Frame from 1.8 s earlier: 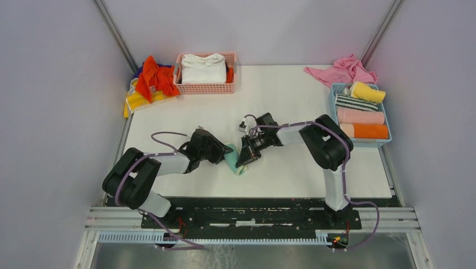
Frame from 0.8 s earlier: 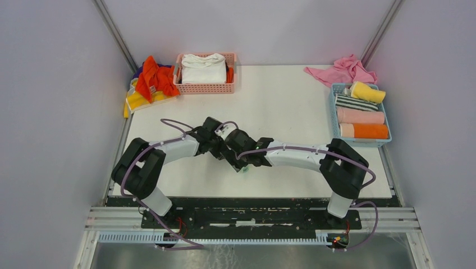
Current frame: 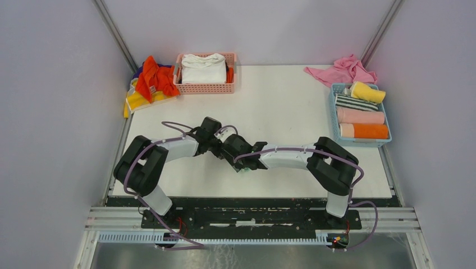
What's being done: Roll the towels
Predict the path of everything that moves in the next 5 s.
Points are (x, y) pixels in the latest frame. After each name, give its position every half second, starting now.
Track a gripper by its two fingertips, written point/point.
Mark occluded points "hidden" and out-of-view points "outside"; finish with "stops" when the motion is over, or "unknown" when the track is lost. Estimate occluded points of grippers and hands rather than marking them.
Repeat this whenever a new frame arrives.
mint green rolled towel: (237, 159) (239, 158) (239, 156) (242, 155) (243, 154) (242, 155) (240, 156) (239, 156) (238, 156) (238, 154) (249, 148)
robot's left gripper: (232, 155)/(236, 150) (234, 154)/(238, 150) (234, 153)/(238, 149) (232, 152)/(236, 147) (233, 152)/(237, 148) (231, 151)/(234, 147) (229, 152)/(233, 148) (229, 152)/(233, 148) (228, 151)/(231, 147) (231, 148)/(234, 144) (225, 141)/(232, 134)
robot's right gripper: (236, 163)/(244, 156) (239, 165)/(248, 157) (239, 167)/(251, 158) (239, 167)/(252, 159) (242, 156)/(256, 152) (237, 157)/(251, 152) (235, 160)/(248, 155) (236, 159)/(248, 153) (234, 159)/(245, 153) (237, 157)/(240, 155) (248, 156)/(248, 156)

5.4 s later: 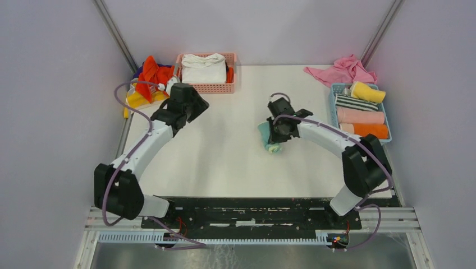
mint green rolled towel: (270, 138) (338, 110) (347, 107) (355, 105) (358, 105) (362, 108) (363, 110) (361, 108) (362, 107) stops
robot's left gripper: (197, 112)/(207, 104) (167, 113)/(188, 103) (166, 116)/(187, 108) stops
robot's right gripper: (272, 142)/(273, 142) (341, 112)/(342, 113) (369, 106)/(370, 107) (363, 106)/(363, 107) (359, 106)/(359, 109) (366, 107)/(366, 110) (368, 117)/(369, 121) (364, 110)/(365, 114) (359, 107)/(360, 111) (359, 102)/(362, 114) (358, 100)/(366, 118)

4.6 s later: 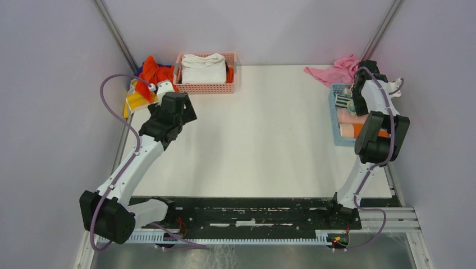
red-orange towel: (156, 79) (156, 79) (157, 79) (160, 80) (177, 89) (193, 98) (223, 118) (258, 143) (257, 140) (255, 139) (247, 129)
robot's left gripper: (167, 119)/(188, 111) (166, 117)/(187, 109) (153, 116)/(168, 103) (139, 90)/(151, 80) (151, 80)/(151, 80) (170, 55)/(170, 55) (272, 118)/(279, 119) (228, 120)/(239, 118) (209, 129)/(218, 125) (215, 130)/(215, 130) (194, 118)/(195, 118)
robot's right gripper: (359, 100)/(363, 115) (352, 102)/(363, 120) (310, 109)/(325, 119) (296, 113)/(310, 118) (296, 114)/(310, 119) (292, 116)/(307, 120) (293, 118)/(309, 120) (286, 130)/(302, 132) (290, 143)/(306, 145) (294, 143)/(294, 143) (285, 127)/(285, 127)

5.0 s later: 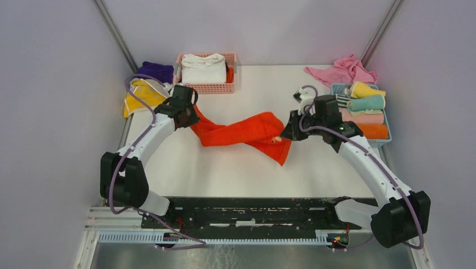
red-orange towel: (245, 134) (237, 143) (230, 151) (233, 150) (238, 145) stops
robot's left gripper: (193, 122)/(195, 121) (180, 136)/(191, 132) (181, 129)/(191, 124) (186, 136)/(195, 133) stops
robot's right gripper: (280, 134)/(282, 133) (277, 162)/(285, 160) (269, 160)/(278, 157) (271, 172)/(278, 170) (287, 137)/(287, 137) (281, 157)/(289, 153) (279, 151)/(289, 149) (274, 150)/(282, 153) (274, 147)/(278, 149) (273, 150)/(276, 151) (278, 150)/(278, 150)

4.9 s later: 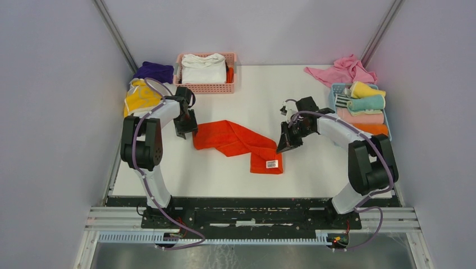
red-orange towel: (239, 144) (240, 144) (240, 144) (241, 143) (240, 121) (234, 140) (241, 146) (244, 136) (246, 139) (247, 147) (247, 153)
robot's left gripper: (185, 137)/(195, 135) (186, 122)/(193, 120) (191, 129)/(197, 128) (195, 127)/(195, 127) (177, 92)/(177, 92) (158, 111)/(158, 111) (184, 118)/(184, 118) (193, 105)/(193, 105) (190, 115)/(190, 115) (187, 128)/(187, 128) (186, 155)/(187, 154)
robot's right gripper: (277, 151)/(277, 151) (280, 145)/(280, 145) (279, 146)/(279, 146) (282, 144)/(282, 144) (300, 113)/(300, 113) (308, 130)/(308, 130) (296, 125)/(296, 125) (297, 110)/(297, 110) (299, 120)/(299, 120) (300, 130)/(300, 130) (301, 142)/(301, 142)

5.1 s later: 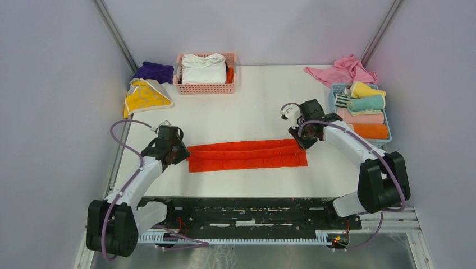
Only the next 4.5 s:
robot's left gripper: (183, 156)/(188, 153) (176, 155)/(185, 147) (184, 159)/(192, 151) (191, 157)/(199, 150) (193, 159)/(199, 153) (192, 159)/(199, 152) (192, 159)/(199, 153) (190, 158)/(198, 151) (195, 158)/(204, 152) (200, 144)/(208, 138)
robot's right gripper: (300, 147)/(301, 145) (301, 144)/(307, 140) (303, 155)/(314, 155) (301, 157)/(311, 160) (298, 156)/(305, 159) (306, 161)/(306, 161) (308, 169)/(308, 169) (309, 153)/(316, 155) (294, 151)/(300, 153) (295, 134)/(302, 137)

